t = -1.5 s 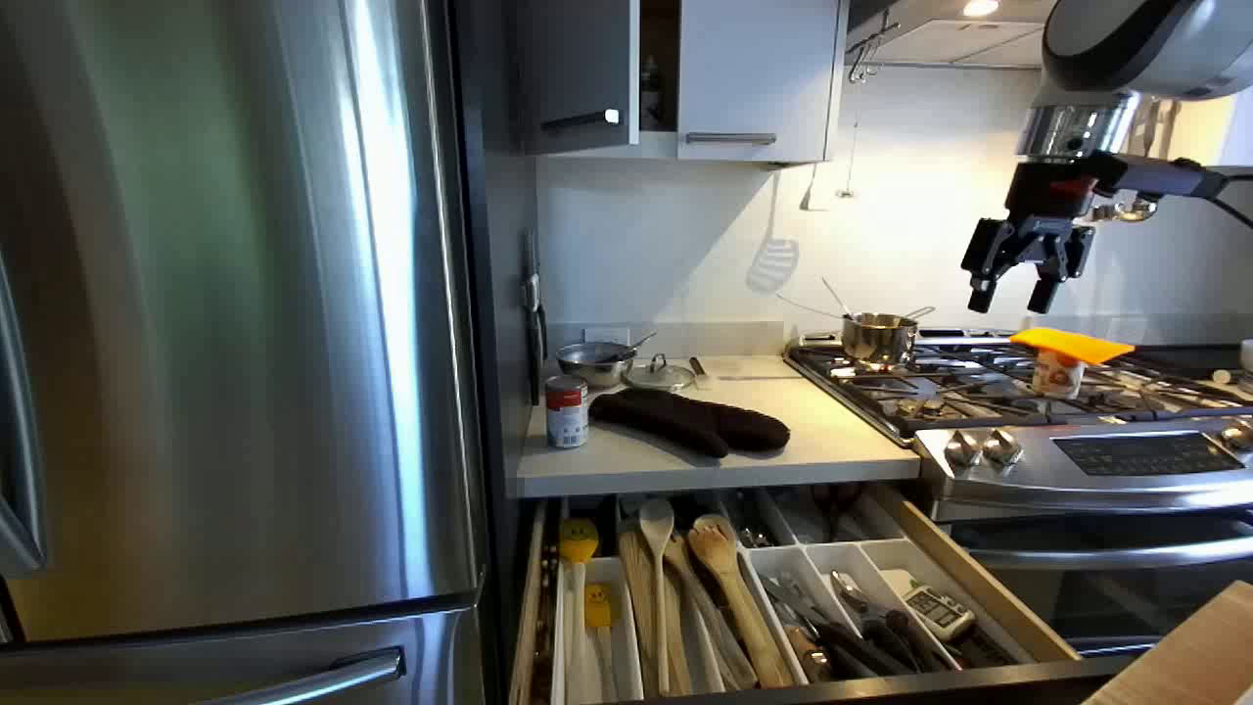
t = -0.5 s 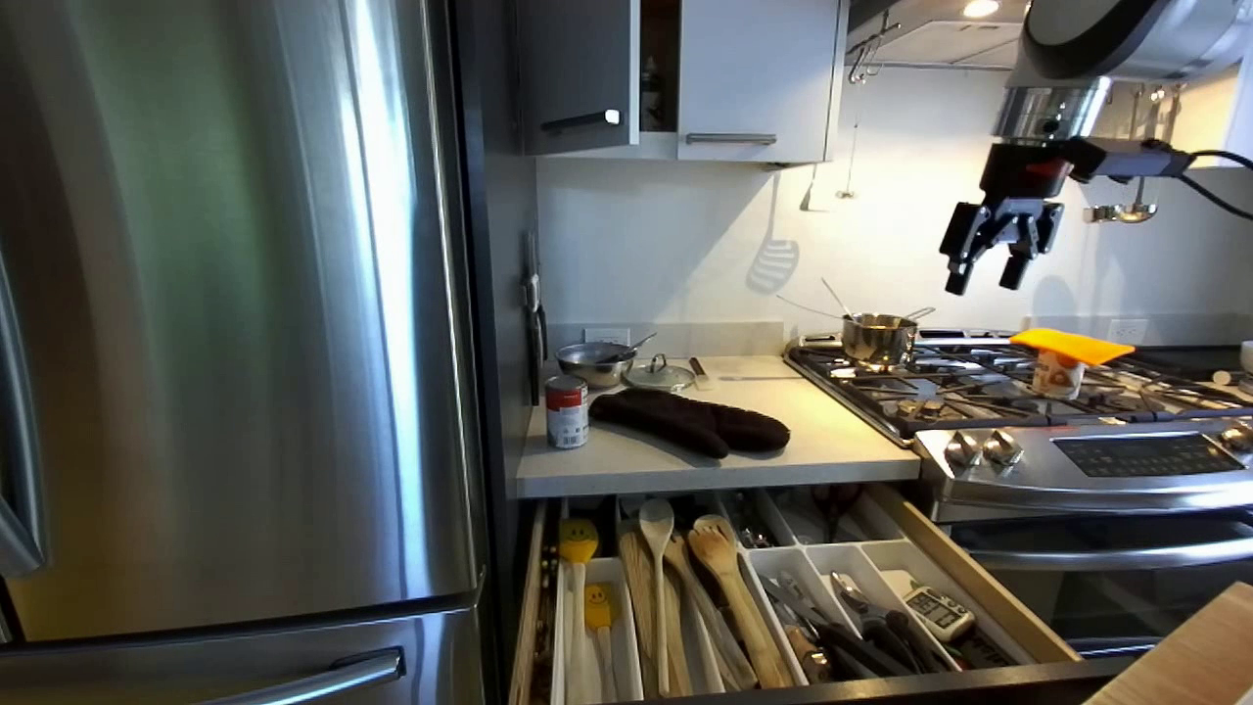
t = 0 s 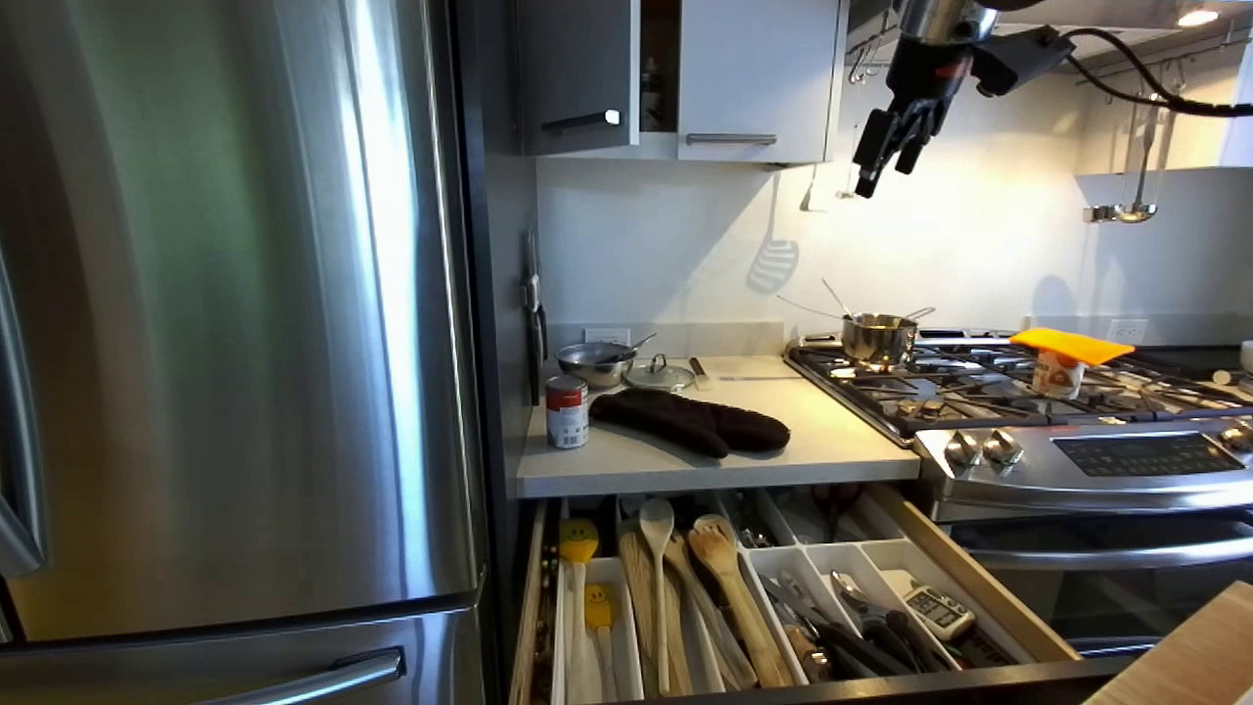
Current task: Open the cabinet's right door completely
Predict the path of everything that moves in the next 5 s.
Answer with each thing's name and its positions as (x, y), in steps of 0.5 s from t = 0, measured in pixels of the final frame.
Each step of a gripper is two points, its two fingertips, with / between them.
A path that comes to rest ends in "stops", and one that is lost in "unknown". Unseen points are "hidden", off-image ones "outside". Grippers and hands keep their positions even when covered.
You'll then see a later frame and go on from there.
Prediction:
gripper: (902, 173)/(866, 197) (860, 180)/(816, 190) (833, 204)/(788, 192) (830, 203)/(785, 190) (803, 190)/(752, 165) (774, 190)/(729, 155) (749, 193)/(718, 152) (744, 187)/(714, 144) (719, 161)/(708, 110) (705, 154)/(705, 101) (700, 163)/(698, 112)

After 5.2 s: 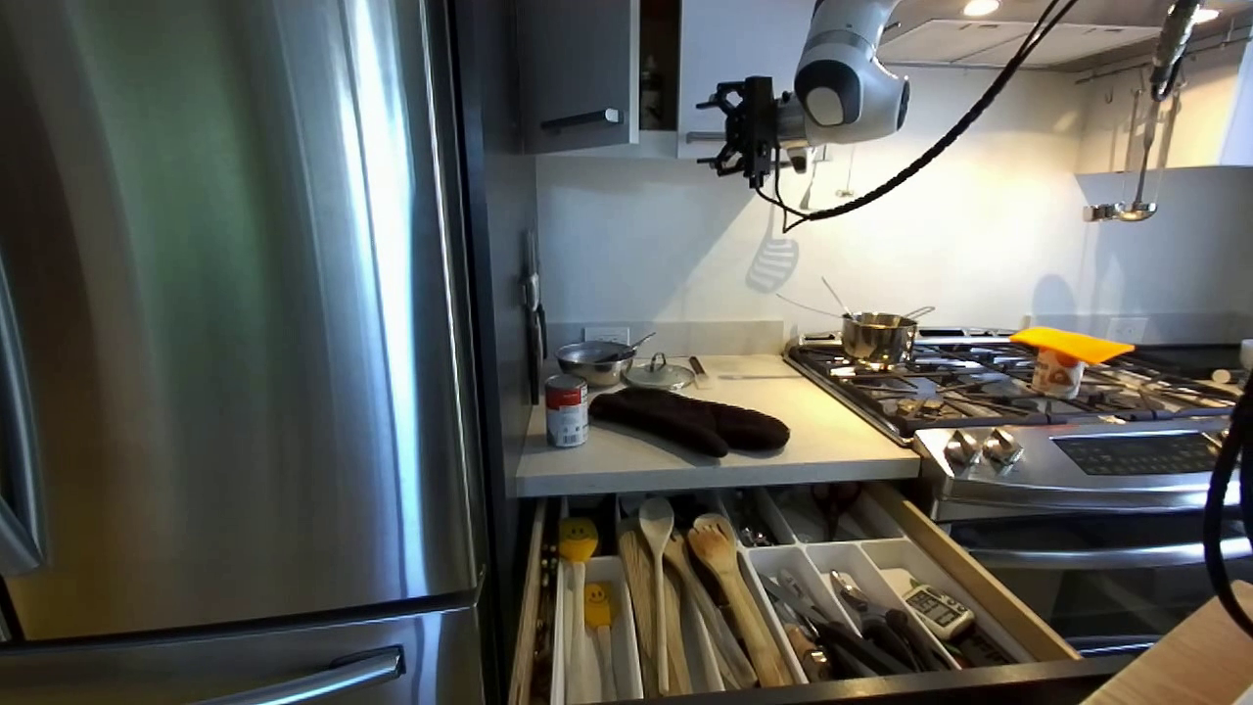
gripper: (698, 160)/(697, 109) (691, 159)/(690, 112) (684, 155)/(683, 126) (682, 145)/(682, 131) (688, 151)/(687, 121) (701, 151)/(699, 120) (695, 146)/(694, 117) (691, 148)/(689, 123) stops

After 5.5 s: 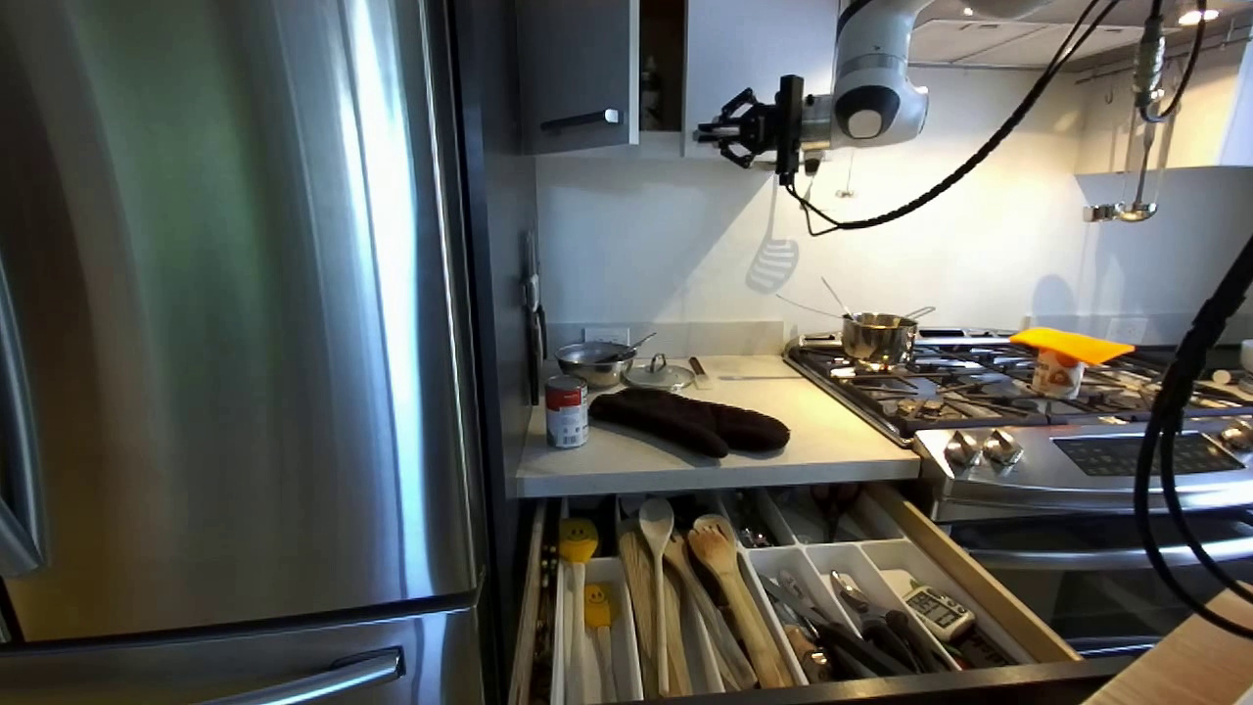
gray cabinet door with bar handle: (762, 78) (780, 76) (816, 74) (829, 72) (838, 72) (845, 72) (849, 72) stops
gripper: (698, 140)/(698, 130) (741, 134)/(740, 123) (824, 129)/(823, 117) (845, 129)/(844, 116) (866, 129)/(866, 116) (882, 129)/(882, 116) (891, 140)/(894, 104) (920, 173)/(912, 122) (1008, 169)/(974, 126) (1075, 138)/(1021, 97) (1004, 102)/(954, 54)

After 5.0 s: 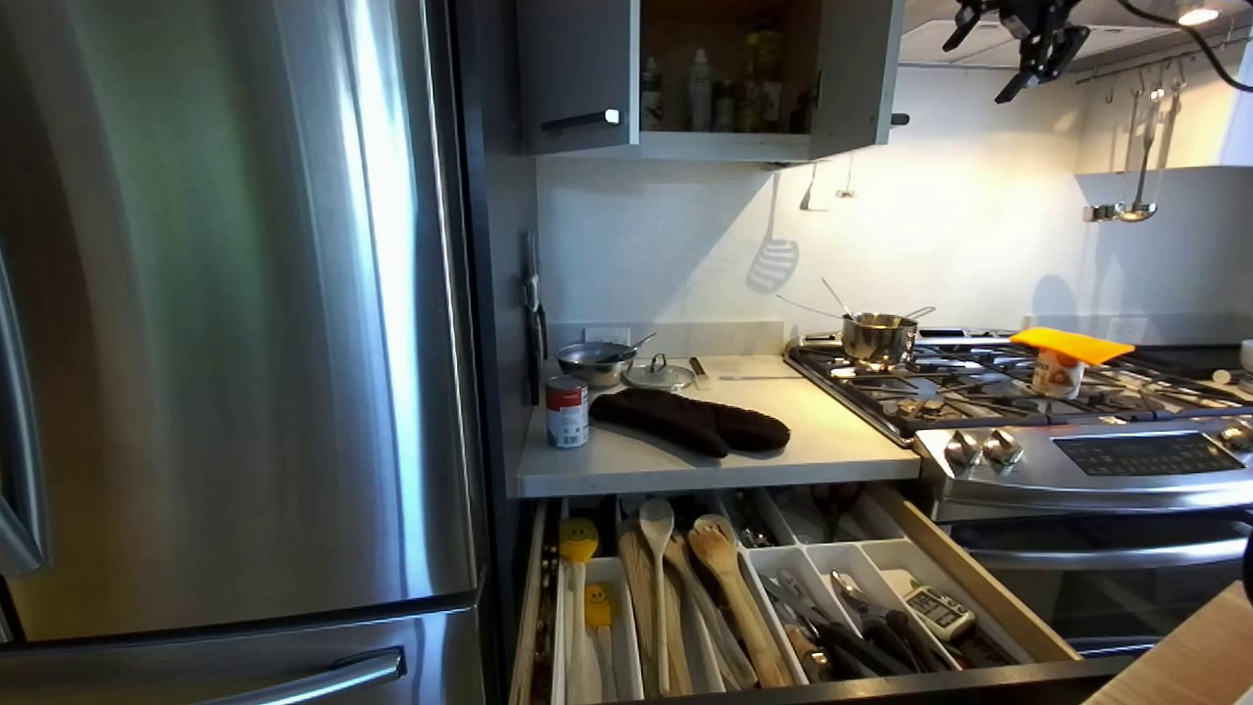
gripper: (1004, 102)/(954, 54) (999, 97)/(950, 50) (960, 4)/outside outside (955, 1)/outside (948, 17)/(880, 20) (957, 26)/(890, 30) (972, 27)/(905, 32) stops

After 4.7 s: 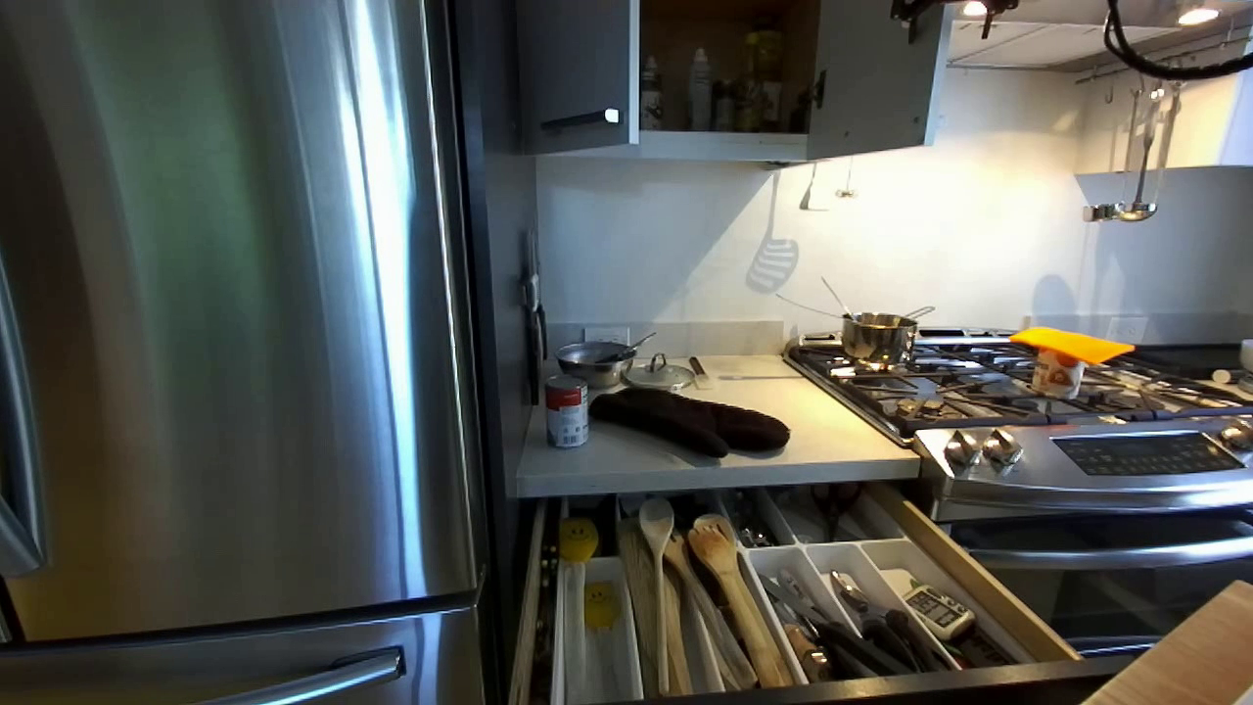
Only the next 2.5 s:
gripper: (985, 30)/(917, 36) (966, 34)/(899, 42) (974, 33)/(905, 52) (953, 40)/(893, 51) (922, 74)/(873, 77) (898, 166)/(852, 173)

